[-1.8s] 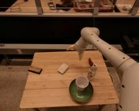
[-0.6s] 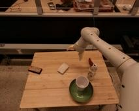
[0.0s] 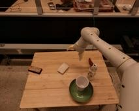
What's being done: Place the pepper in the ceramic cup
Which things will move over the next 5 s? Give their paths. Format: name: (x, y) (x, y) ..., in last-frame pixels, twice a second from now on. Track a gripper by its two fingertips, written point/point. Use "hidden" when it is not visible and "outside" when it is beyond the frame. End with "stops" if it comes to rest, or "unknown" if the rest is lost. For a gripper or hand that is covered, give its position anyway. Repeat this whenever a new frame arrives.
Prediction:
robot's right gripper: (79, 59)/(68, 51) (79, 59)/(68, 51) (81, 57)/(69, 49) (89, 48)/(75, 45) (92, 47)/(78, 46) (96, 51)/(82, 50) (96, 57)/(82, 55) (98, 62)/(85, 61) (98, 67)/(85, 66) (99, 67)/(86, 66) (99, 66)/(87, 65)

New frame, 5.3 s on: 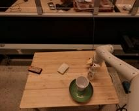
dark red chili pepper: (91, 62) (91, 62) (91, 62) (91, 62) (91, 62) (91, 62) (91, 63) (90, 63) (90, 61) (86, 55) (79, 54)
robot's right gripper: (99, 65)/(87, 64) (99, 65)/(87, 64) (99, 63)/(87, 63) (99, 62)/(86, 61) (97, 61)/(85, 61) (96, 61)/(84, 61) (94, 63)/(85, 63) (91, 64)/(89, 63) (89, 60)/(88, 60) (86, 55)/(85, 54) (79, 53)/(79, 53)

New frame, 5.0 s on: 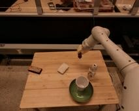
dark red chili pepper: (79, 54) (79, 57) (80, 64) (83, 73) (83, 73) (83, 73) (84, 74) (84, 81) (82, 83) (81, 82) (80, 81)
robot's right gripper: (79, 53)/(79, 53) (79, 56)/(79, 56) (81, 64)/(80, 64) (85, 73)/(84, 73) (85, 73)/(84, 73) (84, 73)/(84, 73) (85, 74)/(85, 75) (86, 82)/(85, 82) (86, 83)/(82, 86) (89, 79)/(81, 84) (87, 78)/(79, 83)

